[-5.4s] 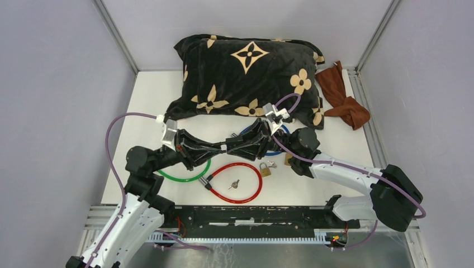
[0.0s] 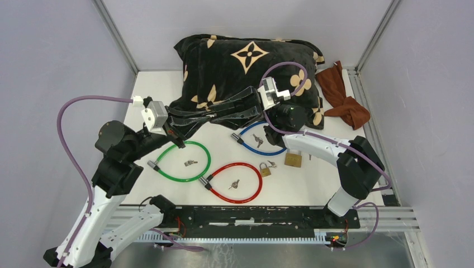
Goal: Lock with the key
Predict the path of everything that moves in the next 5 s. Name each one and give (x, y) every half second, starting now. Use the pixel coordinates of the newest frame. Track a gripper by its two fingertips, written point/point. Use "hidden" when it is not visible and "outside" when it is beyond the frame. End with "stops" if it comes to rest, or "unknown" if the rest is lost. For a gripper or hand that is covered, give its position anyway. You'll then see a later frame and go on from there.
small dark lock with key: (210, 115) (212, 116) (213, 116) (215, 116) (216, 116) (218, 116) (219, 116) (221, 116) (222, 116) stops
robot's left gripper: (216, 118)/(216, 118) (217, 115)/(217, 115) (218, 115)/(218, 115) (212, 119)/(212, 119) (210, 147)/(210, 147) (219, 148)/(219, 148) (218, 144)/(221, 156) (217, 134)/(220, 145) (219, 138)/(219, 138) (218, 145)/(218, 145) (218, 155)/(218, 155)
robot's right gripper: (207, 122)/(205, 111) (207, 119)/(205, 108) (207, 119)/(205, 107) (203, 121)/(200, 110) (209, 146)/(205, 137) (219, 144)/(217, 135) (221, 138)/(221, 130) (221, 134)/(222, 126) (220, 136)/(220, 128) (229, 153)/(227, 127) (242, 158)/(242, 132)

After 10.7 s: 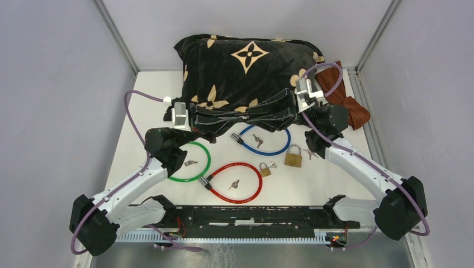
small dark lock with key: (243, 117) (245, 117) (247, 118) (249, 118) (250, 118) (252, 118) (254, 119) (256, 119) (258, 119) stops
robot's left gripper: (246, 119)/(246, 119) (250, 108)/(250, 108) (254, 102)/(254, 102) (259, 117)/(259, 117) (259, 118)/(259, 118) (263, 116)/(263, 116) (261, 122)/(261, 122) (264, 119)/(264, 119) (265, 118)/(265, 118) (267, 124)/(267, 124) (269, 125)/(269, 125)
robot's right gripper: (244, 120)/(244, 111) (246, 110)/(246, 100) (250, 104)/(250, 94) (258, 118)/(258, 109) (257, 119)/(257, 111) (257, 117)/(258, 108) (257, 122)/(257, 113) (258, 119)/(258, 109) (258, 119)/(258, 109) (258, 124)/(258, 114) (260, 125)/(259, 114)

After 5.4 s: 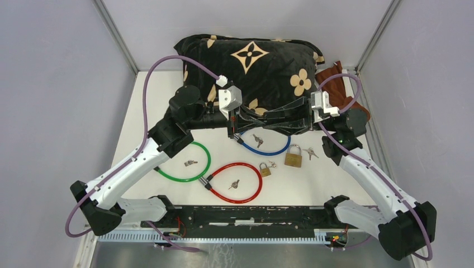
small dark lock with key: (263, 120) (262, 122) (261, 125) (260, 127) (259, 130) (258, 132) (257, 135) (256, 137) (255, 140) (254, 142) (253, 145)
robot's left gripper: (270, 126)/(270, 126) (266, 134)/(266, 134) (255, 138)/(255, 138) (253, 139)/(254, 144) (248, 136)/(251, 152) (248, 131)/(251, 143) (253, 138)/(253, 138) (252, 137)/(253, 142) (253, 142)/(253, 142) (252, 144)/(252, 144) (250, 148)/(250, 148)
robot's right gripper: (260, 125)/(260, 115) (262, 134)/(262, 124) (259, 138)/(258, 129) (257, 138)/(256, 130) (256, 134)/(256, 126) (256, 135)/(256, 127) (256, 138)/(256, 130) (256, 138)/(256, 130) (256, 139)/(255, 131) (258, 151)/(256, 127) (258, 153)/(257, 135)

